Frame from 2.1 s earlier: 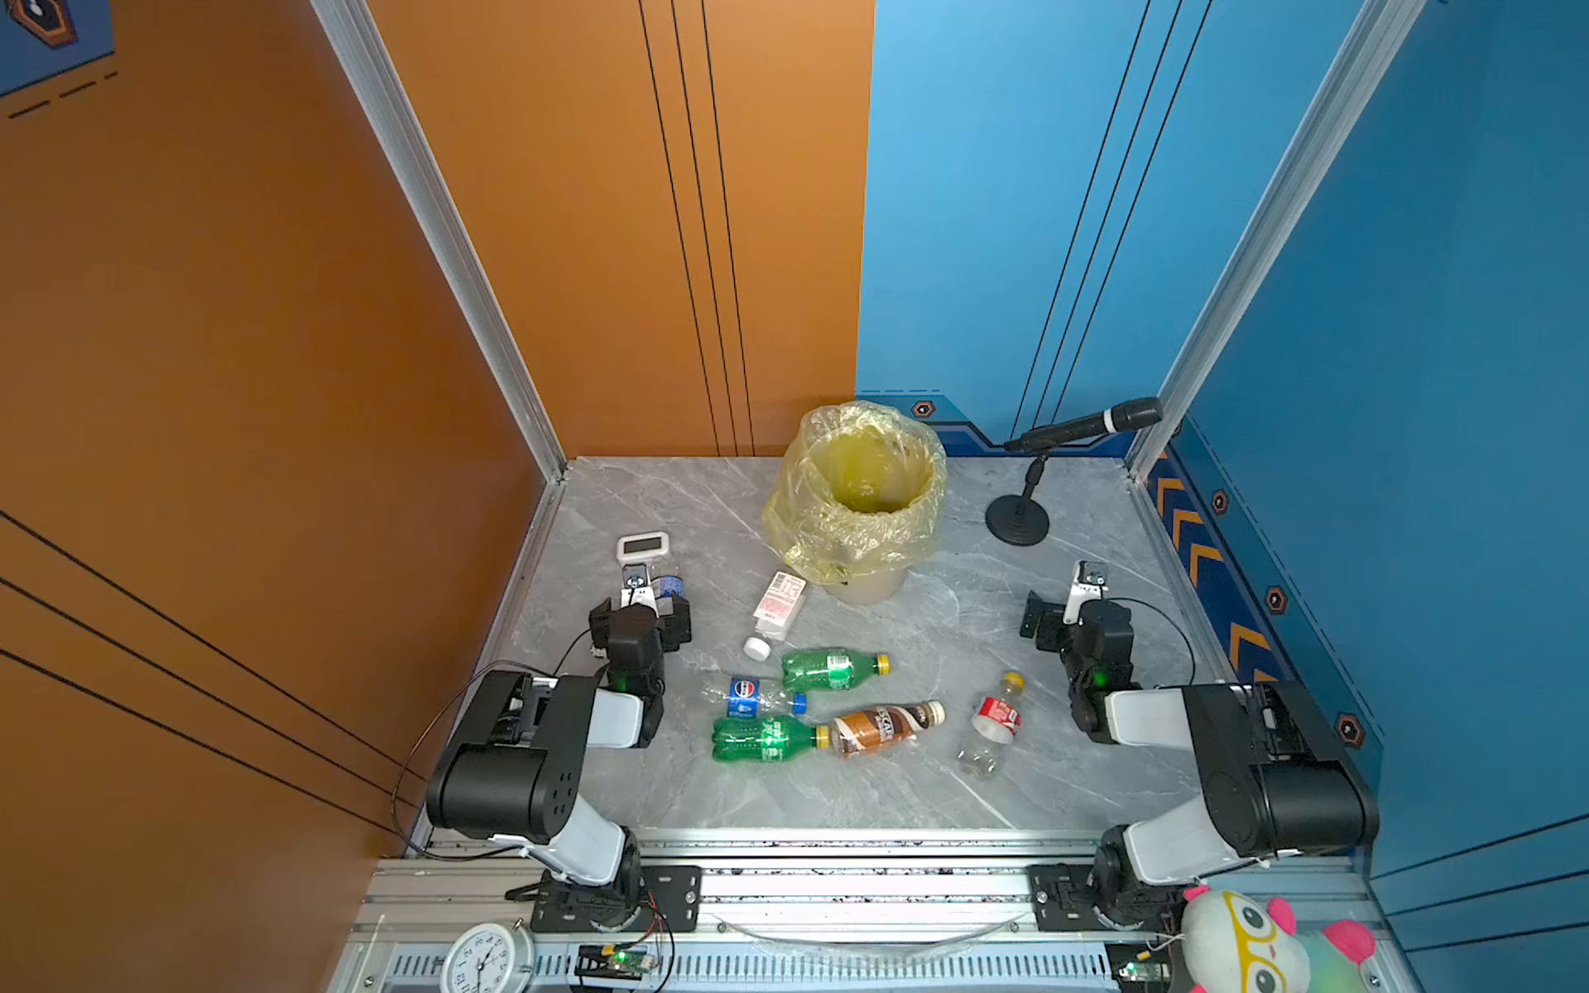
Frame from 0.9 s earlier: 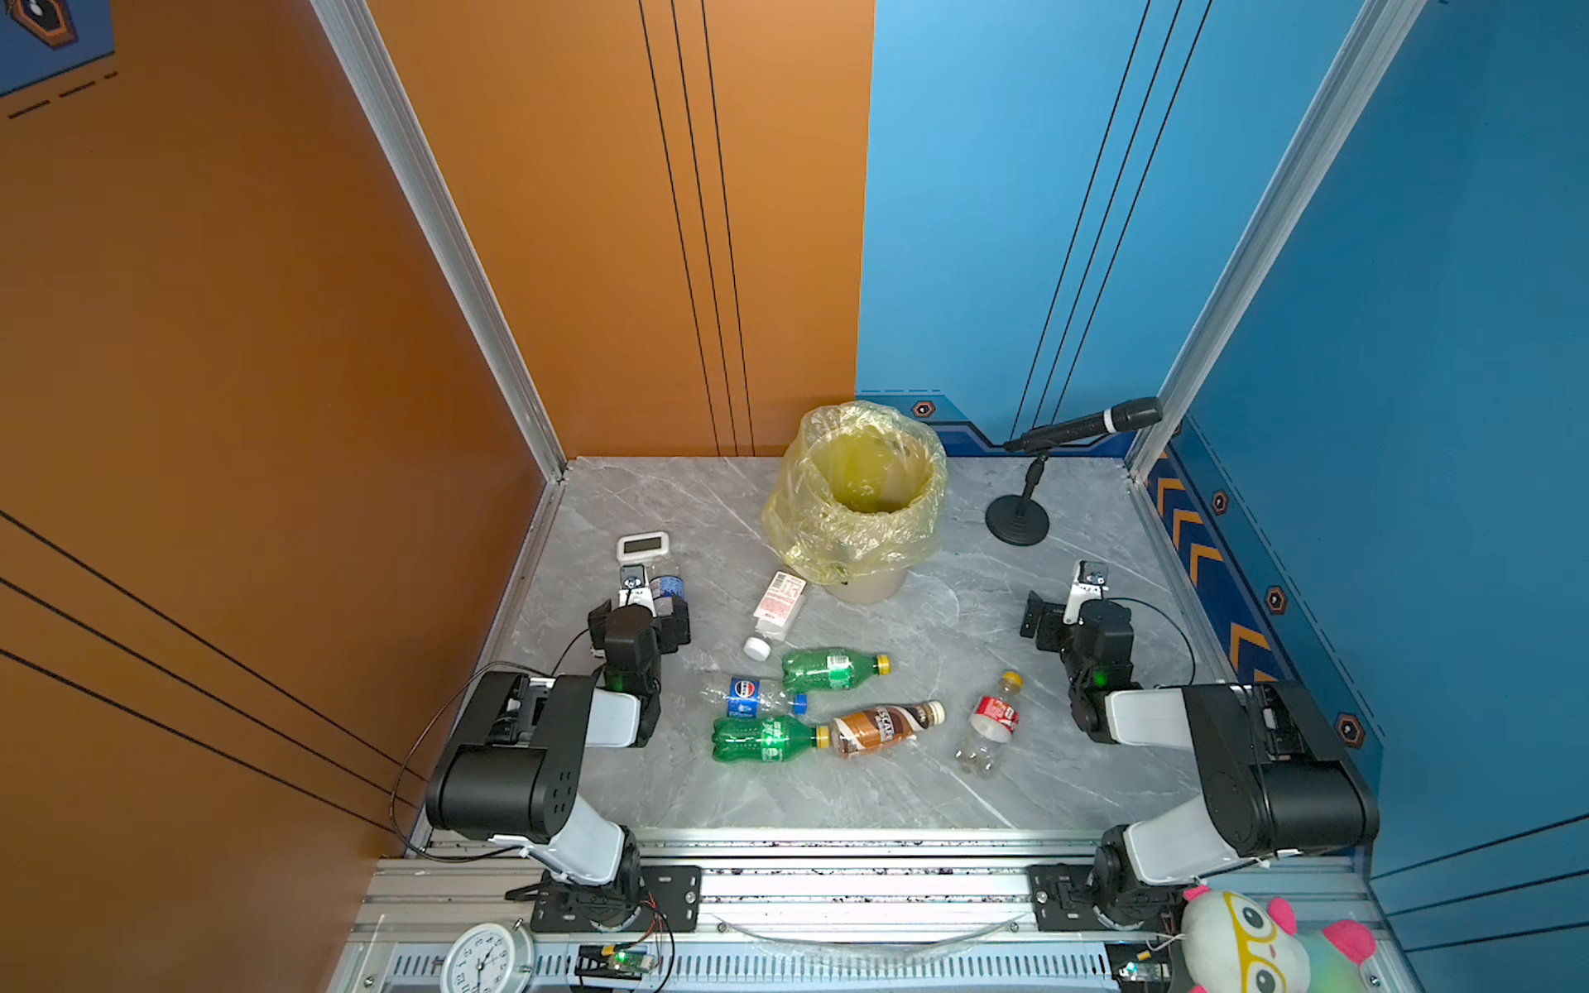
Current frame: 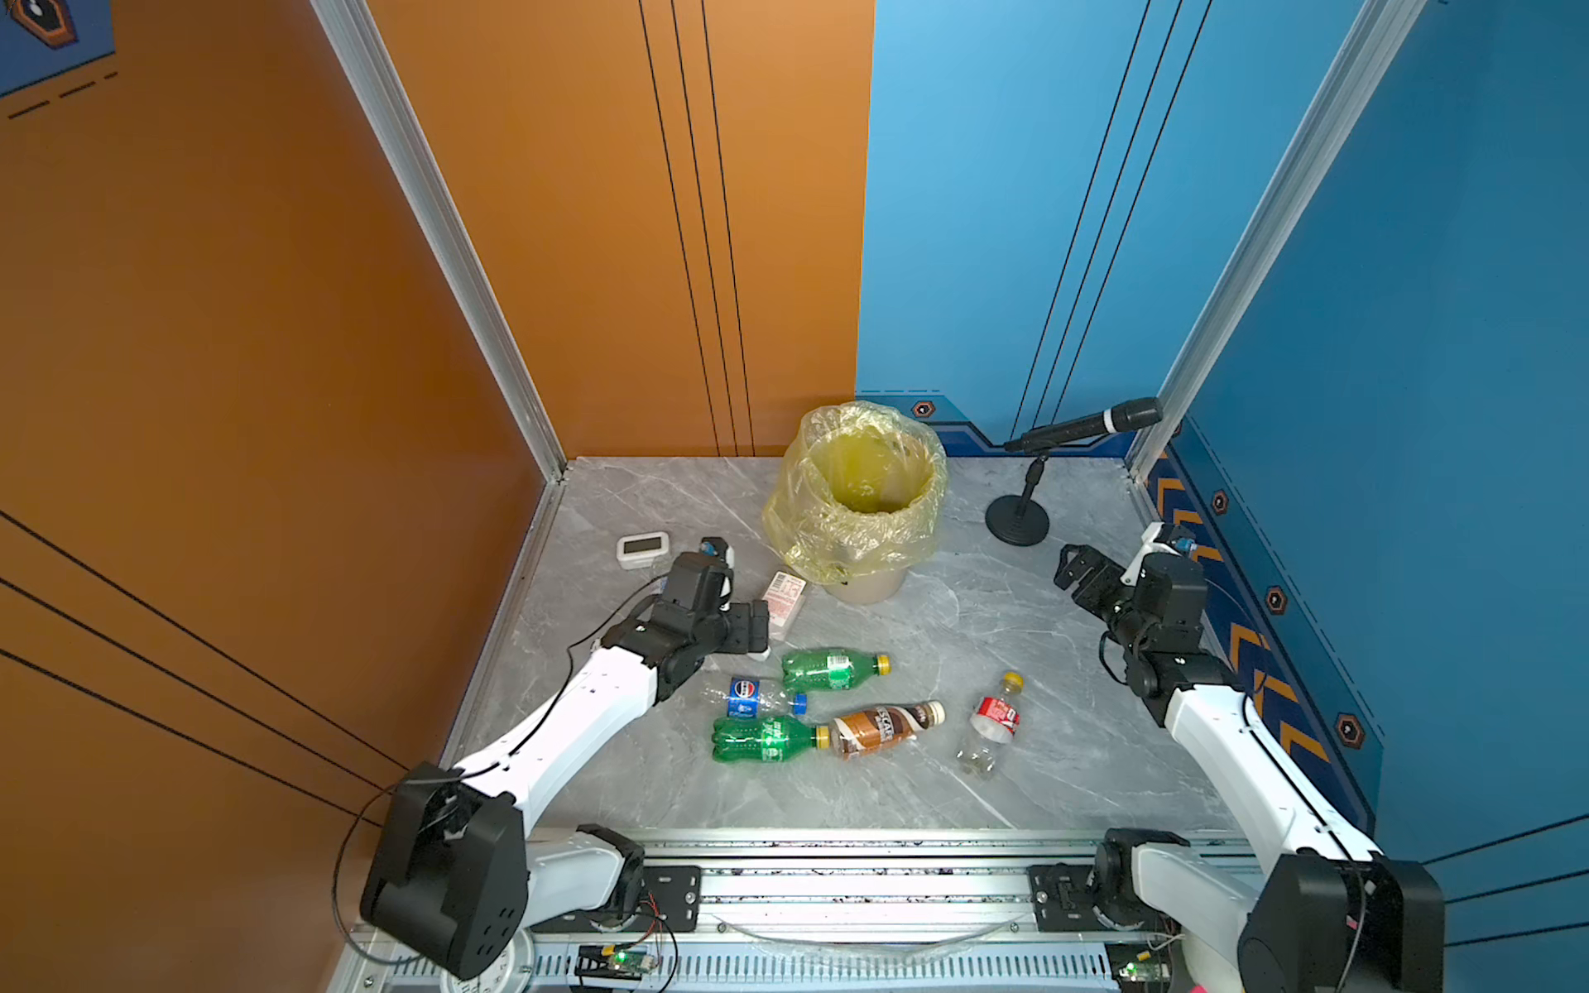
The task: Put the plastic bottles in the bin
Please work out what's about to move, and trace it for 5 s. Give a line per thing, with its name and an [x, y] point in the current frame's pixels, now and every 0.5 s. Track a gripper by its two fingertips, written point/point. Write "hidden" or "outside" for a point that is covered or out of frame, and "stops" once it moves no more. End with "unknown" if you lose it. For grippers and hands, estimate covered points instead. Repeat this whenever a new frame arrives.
clear bottle with pink-white label: [777, 608] [776, 609] [775, 610] [767, 588] [749, 531] [731, 474] [761, 439] [865, 439] [873, 477] [874, 501] hidden
robot's left gripper: [709, 614]/[766, 616] [744, 608]/[799, 617] [749, 614]/[803, 623] [749, 614]/[785, 617] [707, 610]/[743, 604] [678, 539]/[717, 529] [774, 430]/[816, 429] [852, 444]/[891, 448] [852, 454]/[890, 457] [840, 434]/[901, 441] [705, 558]/[772, 557]
robot's right gripper: [1065, 549]/[1116, 582] [1067, 553]/[1118, 586] [1072, 555]/[1122, 588] [1072, 557]/[1122, 590] [1072, 557]/[1121, 591] [1072, 556]/[1119, 592] [1072, 556]/[1118, 593] [1075, 561]/[1120, 598] [1077, 561]/[1121, 598] [1074, 571]/[1118, 611] [1016, 630]/[1065, 668]

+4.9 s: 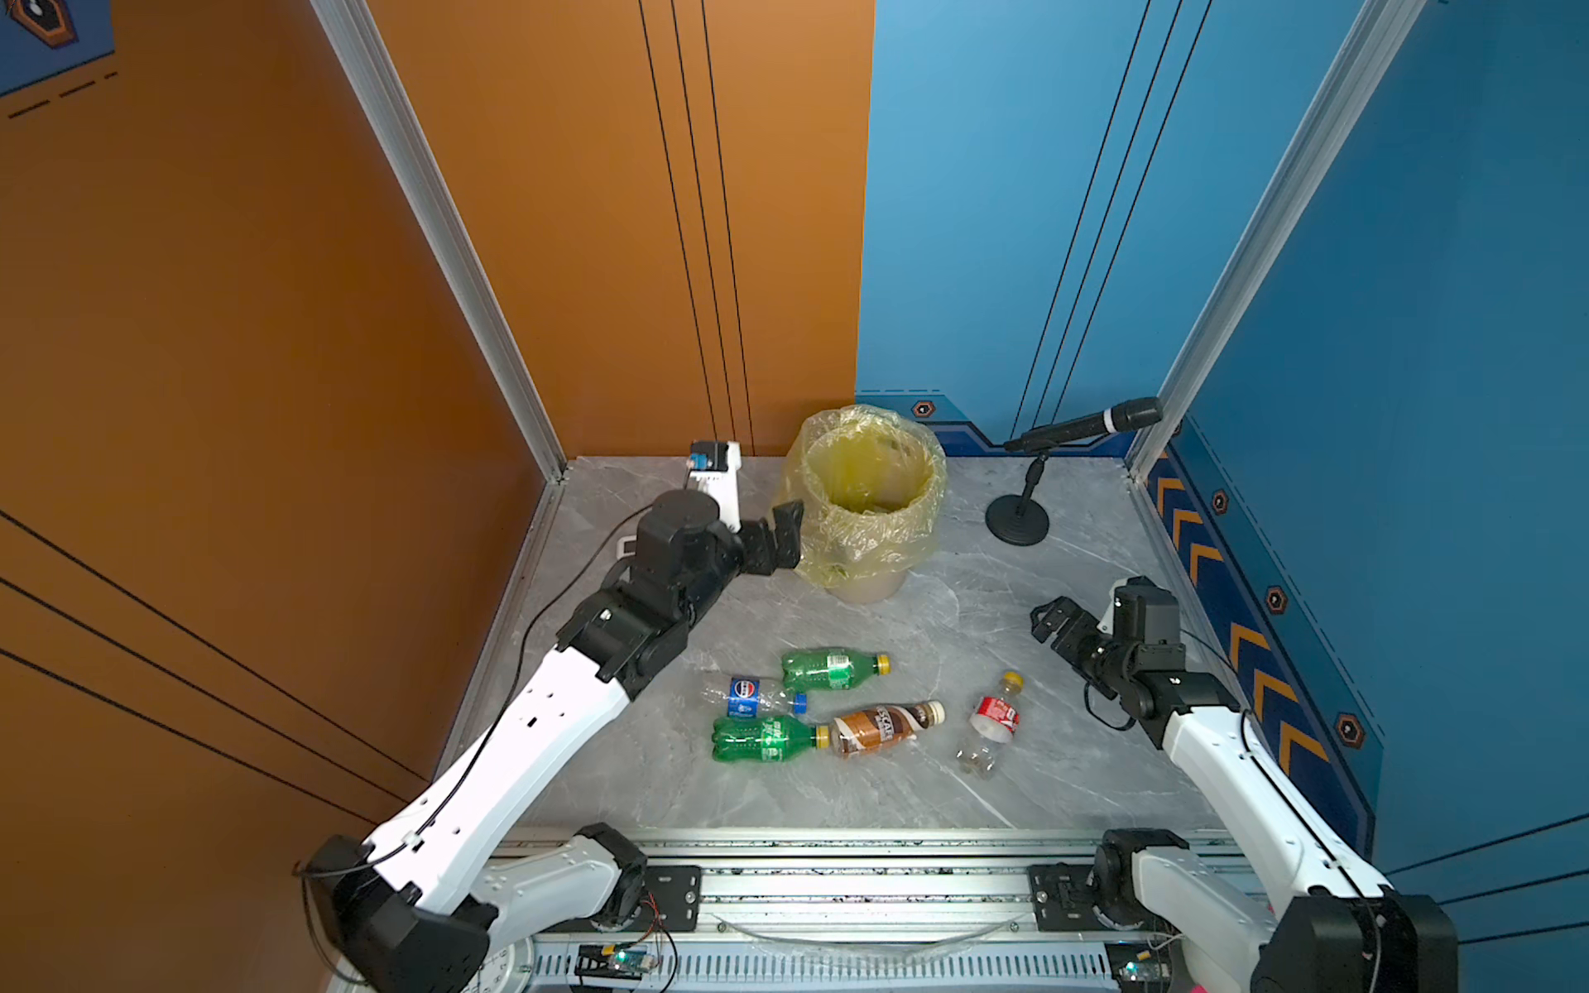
red-label bottle with yellow cap: [993, 725] [993, 725] [991, 725] [991, 723] [1001, 702] [983, 499] [921, 427] [904, 432] [881, 494] [854, 504] [854, 504]
robot's left gripper: [734, 503]/[802, 506] [647, 595]/[713, 580] [640, 607]/[702, 587] [634, 616]/[694, 592] [631, 621]/[690, 596] [619, 641]/[677, 613] [606, 653]/[665, 623] [601, 656]/[660, 624] [601, 657]/[659, 624] [611, 661]/[668, 629] [620, 655]/[677, 625]
robot's right gripper: [1033, 613]/[1080, 653] [995, 685]/[1049, 723] [967, 703]/[1019, 735] [971, 708]/[1005, 729] [985, 684]/[1019, 704] [961, 500]/[999, 510] [904, 426]/[941, 431] [893, 421]/[929, 424] [885, 422]/[945, 428] [956, 520]/[1017, 531] [963, 571]/[1022, 584]

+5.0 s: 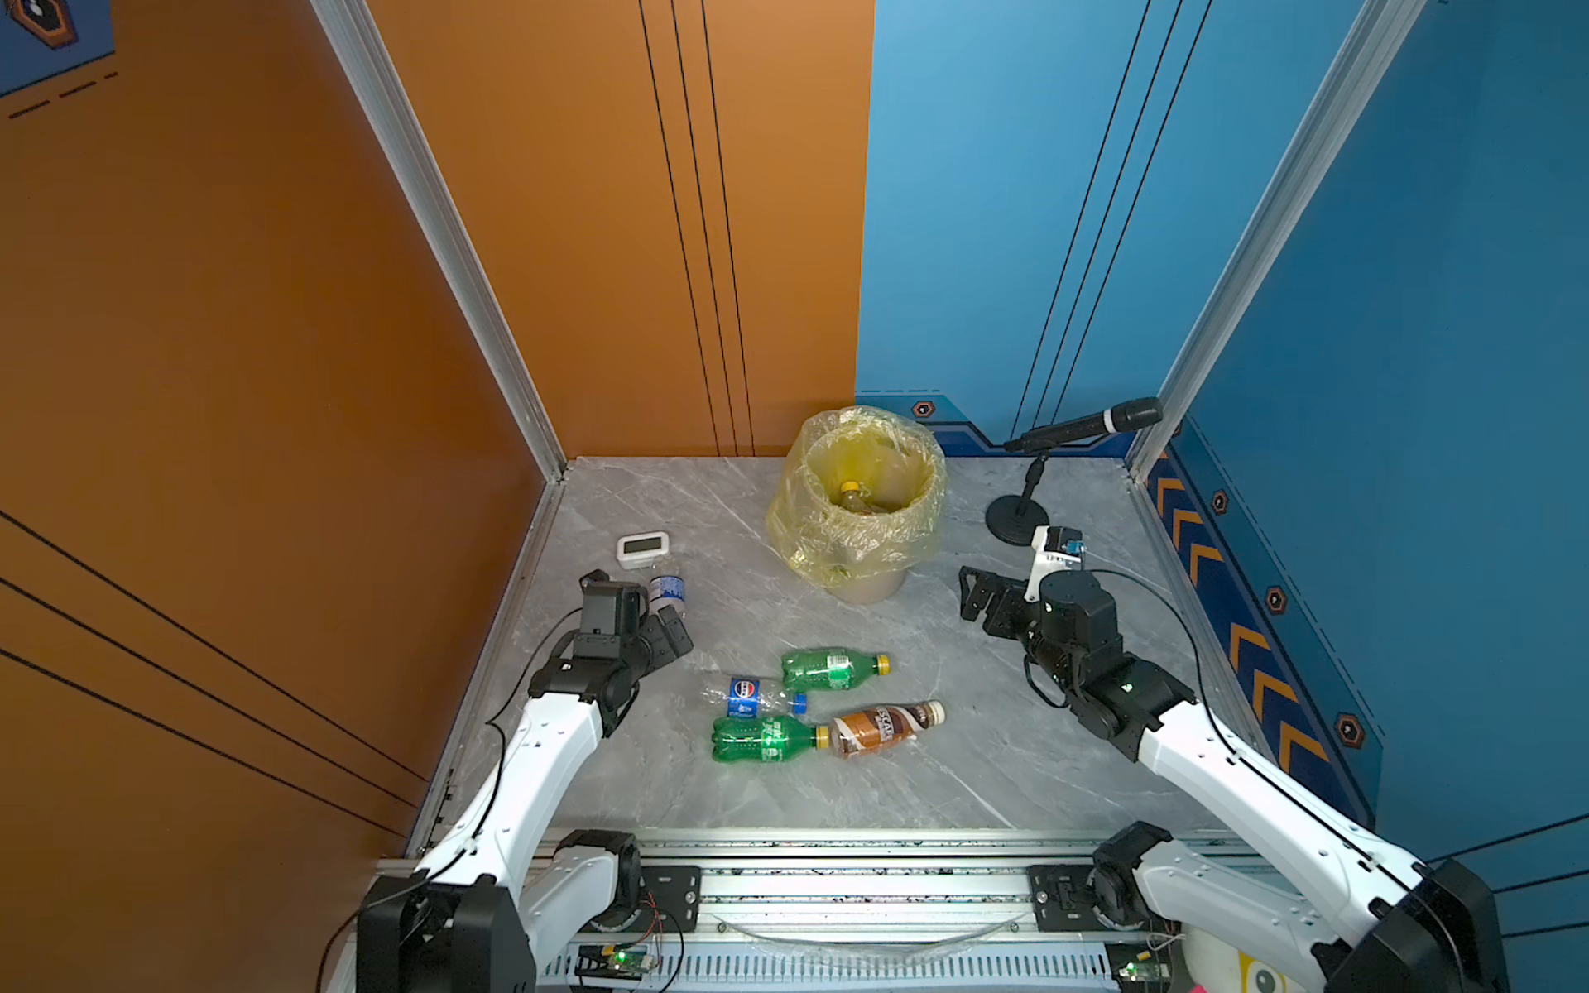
clear water bottle with blue cap: [668, 606] [668, 606] [670, 606] [676, 604] [703, 581] [725, 536] [824, 425] [844, 474] [847, 496] stops
robot's left gripper: [620, 655]/[677, 625] [634, 604]/[683, 582] [651, 603]/[689, 588] [666, 600]/[690, 591] [692, 573]/[715, 565] [716, 525]/[739, 519] [815, 419]/[839, 419] [838, 416]/[861, 418] [806, 426]/[867, 433] [706, 563]/[769, 560] [691, 585]/[752, 576]
robot's right gripper: [963, 571]/[1022, 584] [969, 568]/[1028, 582] [987, 565]/[1045, 582] [992, 566]/[1050, 585] [996, 568]/[1053, 588] [996, 569]/[1053, 589] [1002, 570]/[1058, 591] [1010, 570]/[1067, 593] [1008, 571]/[1064, 594] [997, 579]/[1052, 600] [961, 622]/[1015, 647]

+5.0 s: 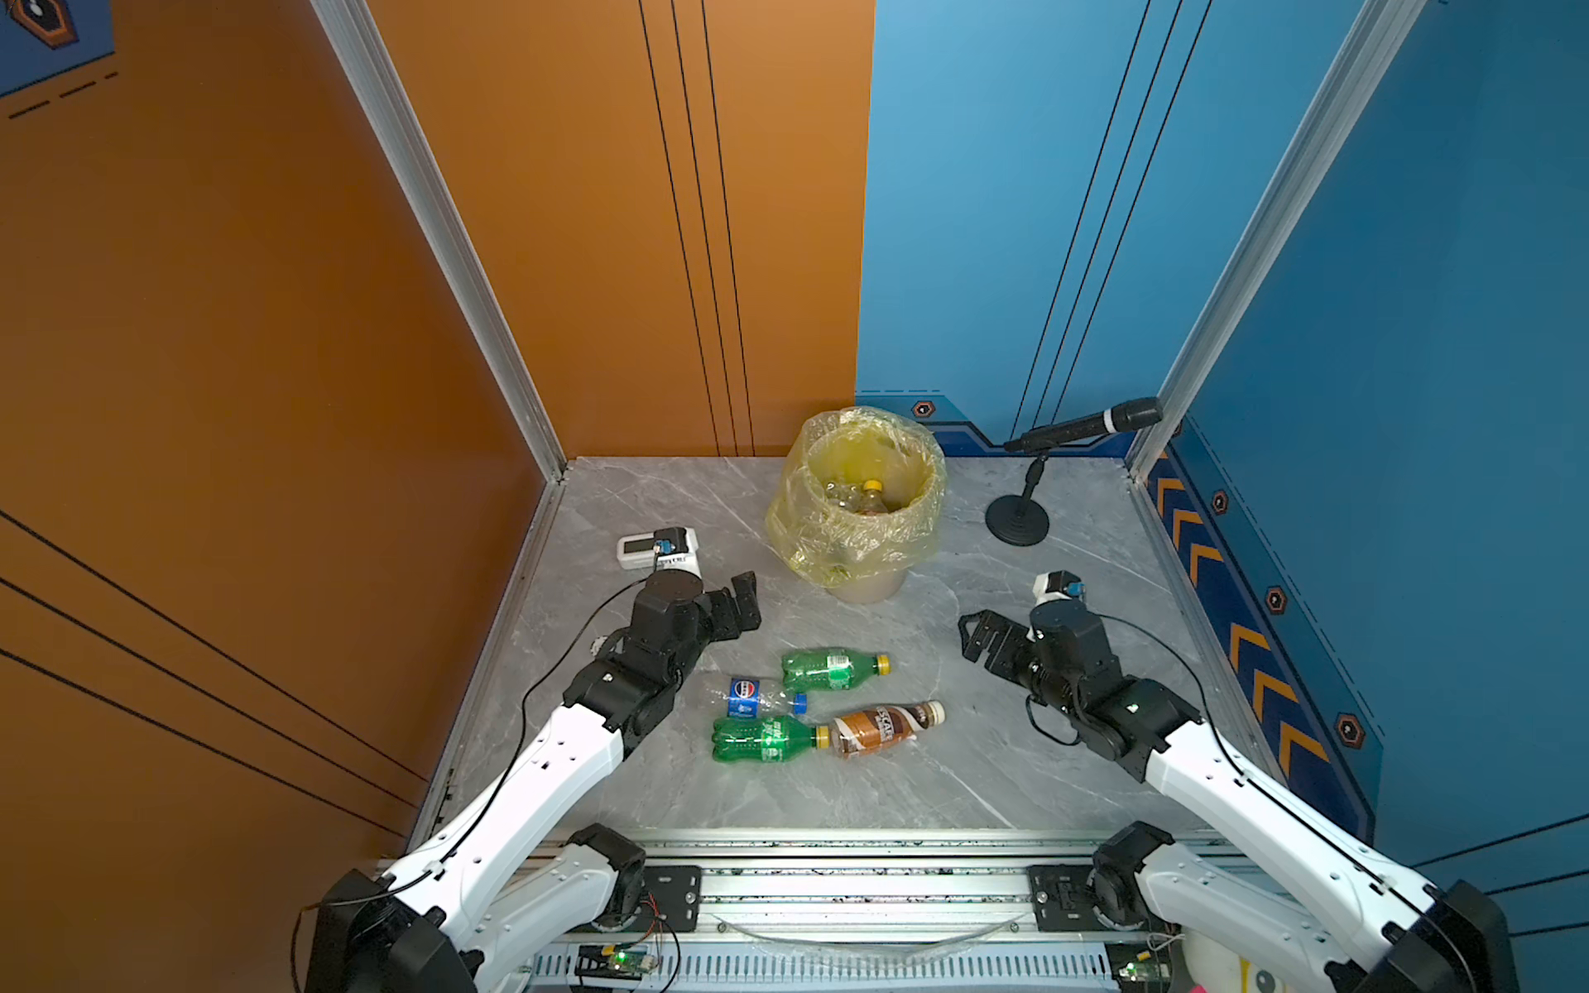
brown coffee bottle: [884, 727] [884, 727] [884, 727] [884, 727] [881, 722] [924, 715] [1003, 611] [950, 488] [901, 454] [874, 496] [879, 499]
robot's left gripper: [691, 585]/[752, 576] [675, 588]/[734, 575] [677, 586]/[733, 573] [679, 589]/[733, 575] [679, 590]/[733, 576] [682, 594]/[734, 579] [678, 609]/[731, 594] [672, 614]/[725, 598] stops
robot's right gripper: [961, 622]/[1015, 647] [904, 695]/[958, 731] [878, 696]/[928, 741] [864, 700]/[908, 744] [868, 699]/[894, 730] [911, 695]/[935, 723] [992, 591]/[1021, 612] [964, 447]/[997, 462] [877, 427]/[909, 438] [857, 426]/[910, 445] [945, 480]/[1003, 504]

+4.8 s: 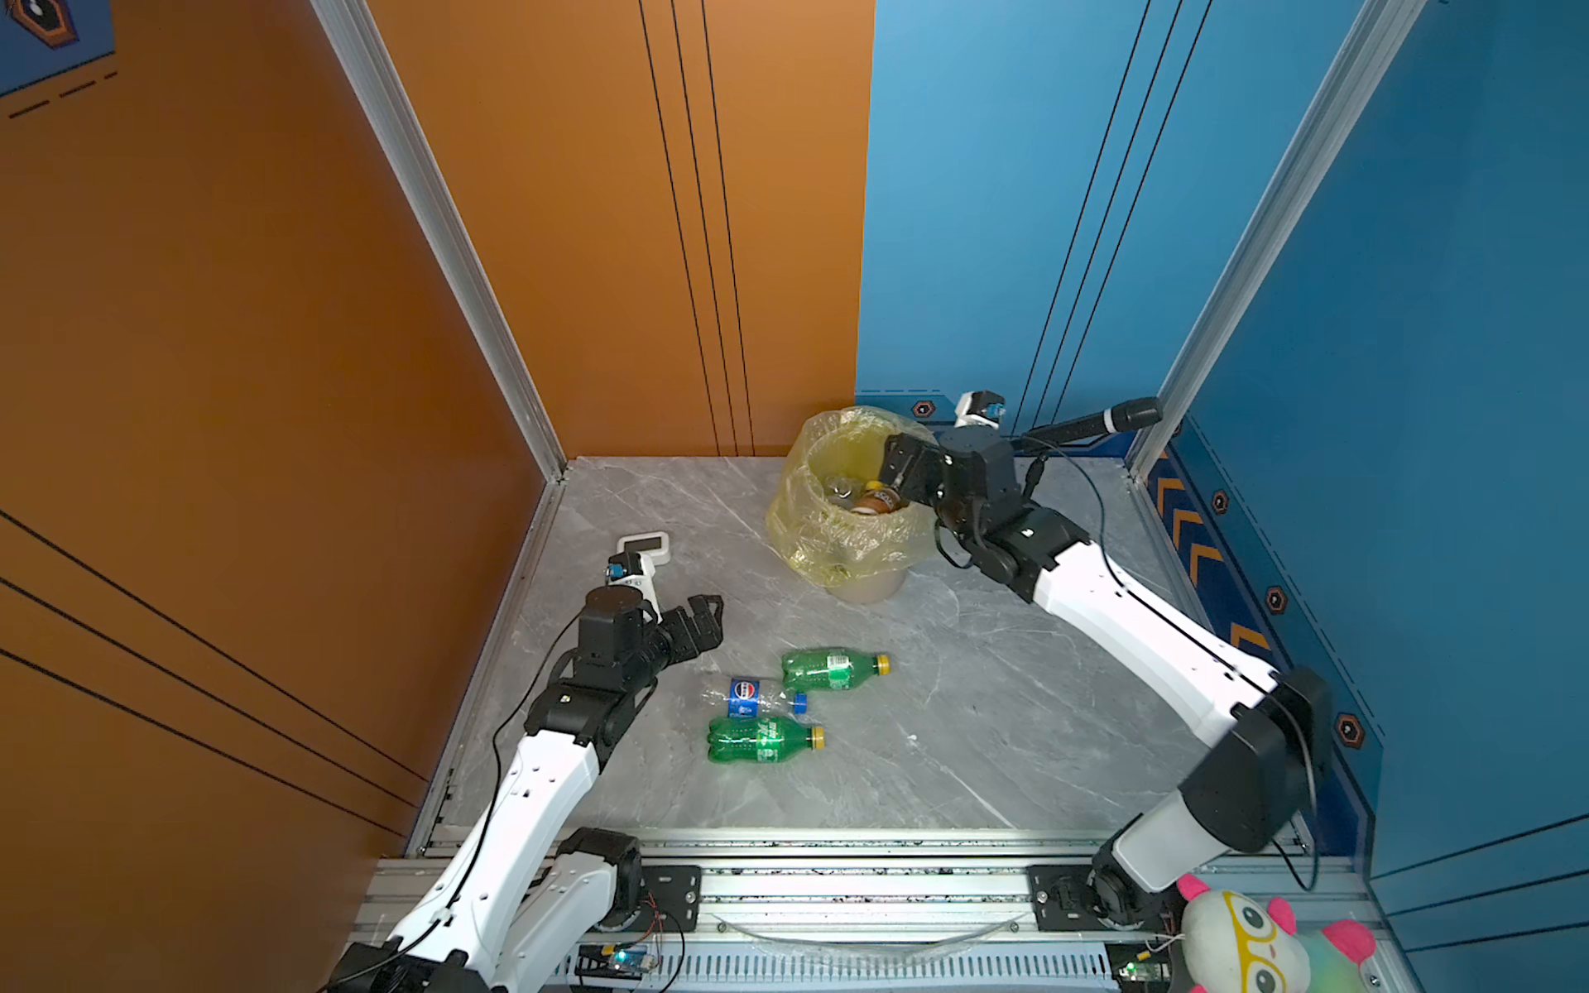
green soda bottle: [832, 668] [832, 668] [832, 668] [832, 668] [829, 665] [823, 659] [807, 651] [764, 627] [796, 548] [829, 468] [855, 447]
robot's left gripper: [666, 619]/[720, 601] [707, 618]/[762, 613] [782, 644]/[834, 677] [803, 644]/[849, 688] [809, 640]/[850, 682] [811, 634]/[845, 667] [812, 629]/[838, 650] [735, 621]/[767, 632] [715, 565]/[751, 568] [770, 439]/[807, 447] [858, 435]/[891, 446]
robot's right gripper: [889, 440]/[949, 462] [971, 550]/[1026, 575] [978, 546]/[1031, 572] [986, 542]/[1037, 571] [996, 541]/[1046, 572] [1005, 540]/[1054, 573] [1009, 543]/[1056, 577] [1017, 544]/[1063, 579] stops

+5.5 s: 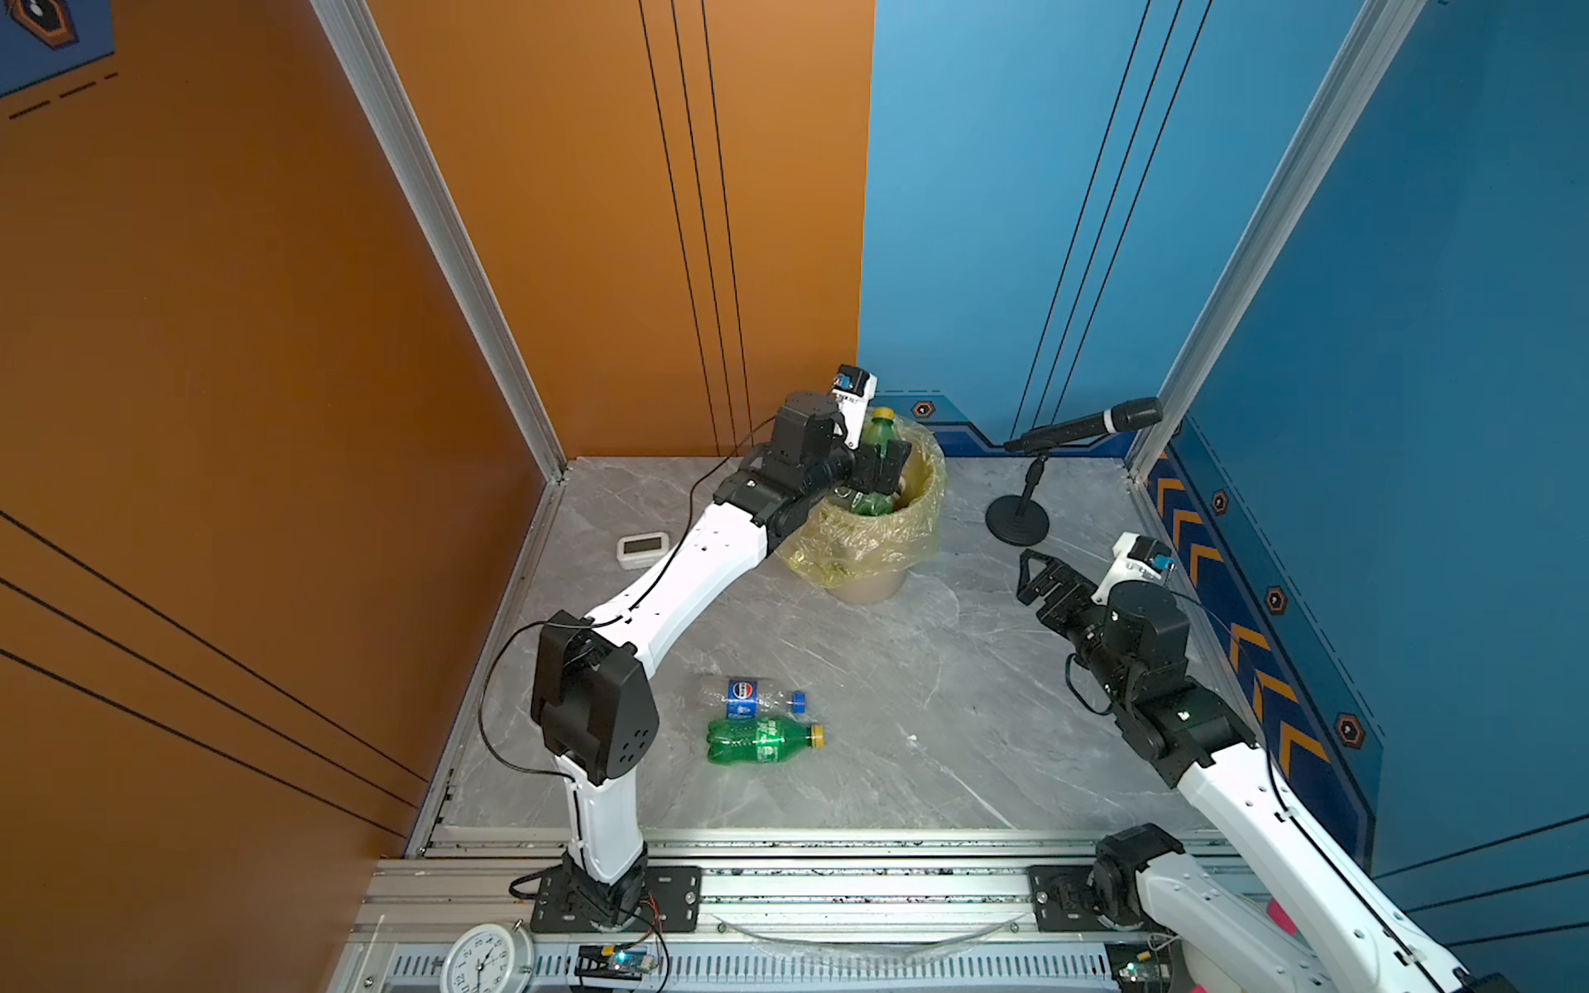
clear Pepsi bottle with blue label: [755, 698] [755, 698] [755, 698] [755, 698] [755, 698] [755, 698] [760, 688] [766, 675] [817, 649] [889, 579] [934, 531]
robot's left gripper: [853, 428]/[910, 447] [789, 449]/[854, 466] [660, 612]/[721, 600] [633, 624]/[690, 601] [619, 632]/[673, 603] [612, 637]/[665, 606] [609, 640]/[660, 607] [611, 646]/[661, 612] [620, 651]/[667, 617] stops
robot's right gripper: [1025, 554]/[1074, 587] [1020, 556]/[1068, 588] [988, 567]/[1037, 594] [855, 625]/[909, 609] [771, 724]/[812, 675] [739, 715]/[776, 671] [741, 697]/[777, 660] [750, 685]/[776, 661] [783, 637]/[811, 614] [861, 630]/[893, 612] [920, 464]/[959, 465]

